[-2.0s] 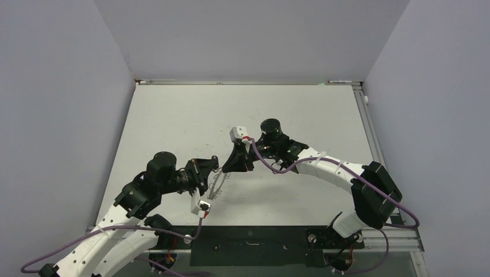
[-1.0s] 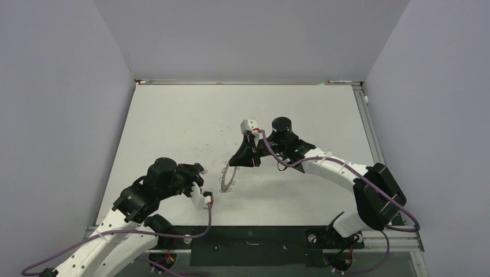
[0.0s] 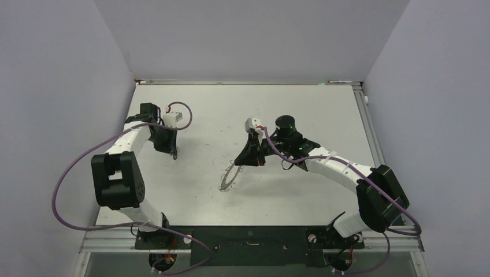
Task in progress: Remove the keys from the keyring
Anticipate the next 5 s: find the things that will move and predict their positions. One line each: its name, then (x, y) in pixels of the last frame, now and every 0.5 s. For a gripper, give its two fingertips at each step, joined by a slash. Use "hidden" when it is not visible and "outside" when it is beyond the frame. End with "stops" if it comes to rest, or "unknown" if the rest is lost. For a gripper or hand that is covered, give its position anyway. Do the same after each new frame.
flat metal keyring disc with small rings: (231, 175) (231, 175) (230, 173) (232, 168) (230, 165) (226, 163) (221, 160) (217, 160) hidden hidden hidden
robot's left gripper: (175, 154)/(176, 154) (179, 153)/(182, 153) (170, 144)/(183, 146) (198, 147)/(210, 156) (220, 162)/(228, 169) (225, 165)/(228, 167) (215, 153)/(218, 151) (207, 152)/(209, 148) (208, 151)/(209, 147) (208, 151)/(209, 147) (212, 152)/(213, 147)
robot's right gripper: (235, 163)/(234, 161) (235, 163)/(235, 162) (234, 160)/(234, 158) (234, 155)/(234, 153) (232, 153)/(233, 152) (230, 152)/(230, 150) (234, 141)/(241, 122) (227, 166)/(232, 143) (210, 179)/(213, 154) (220, 165)/(224, 141) (218, 163)/(220, 143)

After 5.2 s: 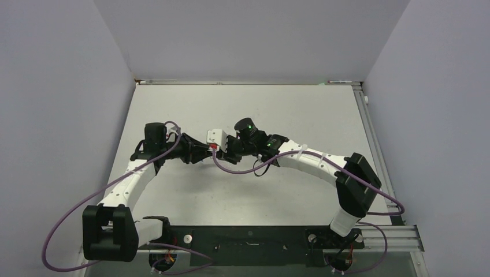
flat metal keyring disc with small rings: hidden hidden (235, 132) (248, 123) (252, 125) (245, 133) (239, 139) (236, 142) stops
key with blue tag: hidden hidden (219, 138) (237, 125) (243, 125) hidden hidden hidden hidden hidden hidden
robot's left gripper: (213, 152)/(213, 148) (207, 148)/(210, 128) (171, 117)/(185, 112) (203, 134)/(222, 147) (208, 142)/(224, 159) (224, 143)/(237, 160) (222, 141)/(233, 154) (217, 140)/(226, 150) (214, 143)/(216, 145) (220, 153)/(221, 154) (218, 154)/(218, 155)
robot's right gripper: (218, 158)/(219, 151) (222, 155)/(223, 152) (243, 131)/(244, 129) (260, 119)/(261, 118) (262, 124)/(263, 124) (256, 131)/(258, 132) (249, 138)/(250, 138) (245, 140)/(247, 140) (246, 140)/(247, 141) (248, 142)/(249, 142) (247, 145)/(248, 146)

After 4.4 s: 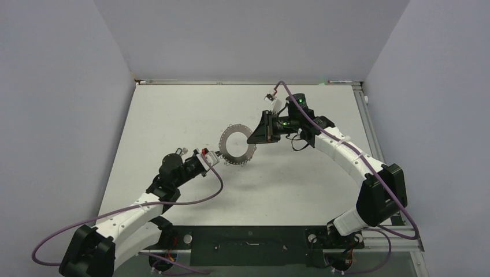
robot's left gripper: (220, 152)/(221, 153) (218, 155)/(218, 156) (220, 150)/(222, 153) (219, 145)/(225, 154) (214, 143)/(223, 152) (215, 143)/(220, 148) (216, 145)/(219, 148) (216, 147)/(223, 155) (216, 145)/(226, 156) stops

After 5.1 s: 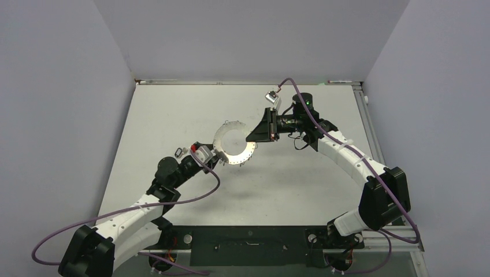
flat metal keyring disc with small rings: (234, 142) (234, 142) (238, 147) (241, 152) (229, 157) (218, 165) (223, 167) (237, 183) (244, 183) (237, 171) (241, 183)
key with blue tag: (222, 158) (221, 157) (221, 155) (221, 153) (220, 152) (221, 153) (225, 157) (229, 166) (232, 166) (235, 163) (237, 163)
robot's left gripper: (219, 144)/(224, 150) (221, 147)/(222, 149) (215, 148)/(216, 150) (215, 145)/(215, 147) (219, 145)/(219, 146) (221, 146)/(221, 148) (227, 150)/(226, 151) (231, 158)/(231, 159) (235, 158)/(234, 158) (239, 154)/(238, 155) (240, 152)/(240, 153)
robot's right gripper: (246, 140)/(247, 140) (247, 139)/(248, 140) (251, 141)/(251, 141) (252, 147)/(253, 147) (253, 155)/(255, 154) (254, 157)/(259, 152) (258, 159)/(261, 144) (261, 165)/(261, 150) (258, 171)/(256, 157) (250, 170)/(246, 157) (240, 168)/(237, 158)

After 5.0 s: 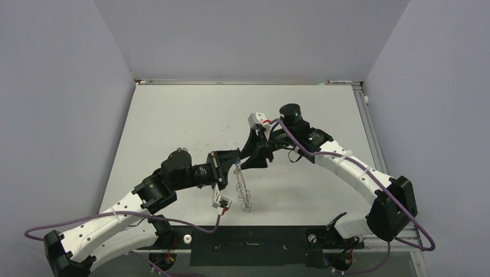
flat metal keyring disc with small rings: (242, 185) (240, 172) (239, 171) (238, 180) (233, 172) (234, 171) (234, 171) (233, 170) (233, 175) hidden (229, 180)
key with blue tag: (237, 163) (236, 162) (234, 161) (233, 161) (230, 161) (229, 159) (230, 157) (230, 155) (227, 158) hidden hidden
robot's left gripper: (240, 152)/(240, 153) (239, 151)/(239, 152) (236, 151)/(236, 152) (234, 153)/(234, 153) (231, 152)/(231, 153) (230, 148)/(229, 149) (232, 148)/(232, 148) (233, 146)/(232, 146) (227, 148)/(226, 149) (222, 155)/(221, 156) (222, 163)/(221, 165)
robot's right gripper: (240, 167)/(237, 159) (236, 171)/(235, 167) (237, 170)/(236, 168) (237, 168)/(237, 166) (236, 160)/(236, 158) (236, 159)/(236, 158) (236, 163)/(237, 162) (234, 164)/(235, 162) (248, 143)/(251, 133) (260, 131)/(266, 116) (267, 127)/(277, 110)

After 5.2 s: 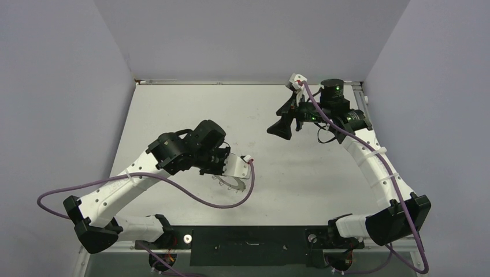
flat metal keyring disc with small rings: (229, 180) (231, 177) (228, 167) (235, 174) (230, 171) (225, 167) (221, 175) (228, 177) (227, 171) (226, 171) (230, 167)
robot's right gripper: (267, 130)/(276, 113) (268, 134)/(275, 119) (269, 137)/(277, 121) (264, 153)/(266, 135) (247, 167)/(245, 154) (233, 170)/(231, 161) (229, 167)/(228, 159) (227, 165)/(226, 158) (225, 162)/(224, 160) (226, 161)/(226, 159) (227, 155)/(227, 153)

